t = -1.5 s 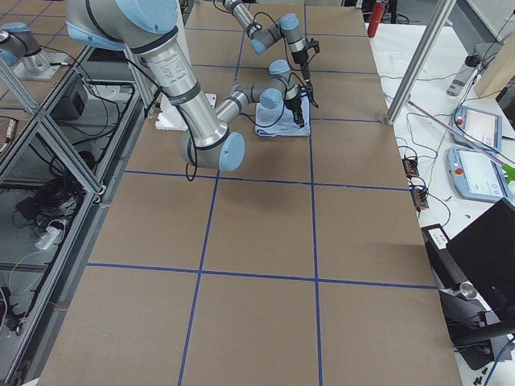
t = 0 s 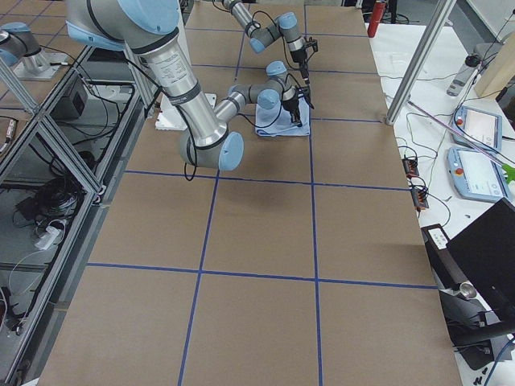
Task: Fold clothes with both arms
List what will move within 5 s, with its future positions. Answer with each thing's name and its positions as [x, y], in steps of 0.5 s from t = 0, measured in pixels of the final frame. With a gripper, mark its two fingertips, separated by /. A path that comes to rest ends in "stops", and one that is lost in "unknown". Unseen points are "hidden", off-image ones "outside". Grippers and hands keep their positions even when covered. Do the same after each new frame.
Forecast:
robot's left gripper: [307, 78]/[307, 85] [307, 77]/[307, 85] [306, 77]/[307, 84] [303, 73]/[303, 79] [300, 45]/[297, 52] [306, 0]/[300, 10] outside outside stops
robot's right gripper: [300, 126]/[300, 126] [304, 126]/[304, 126] [309, 129]/[309, 129] [316, 123]/[317, 132] [322, 138]/[326, 154] [314, 197]/[323, 218] [267, 254]/[270, 282] [250, 263]/[250, 292] stops

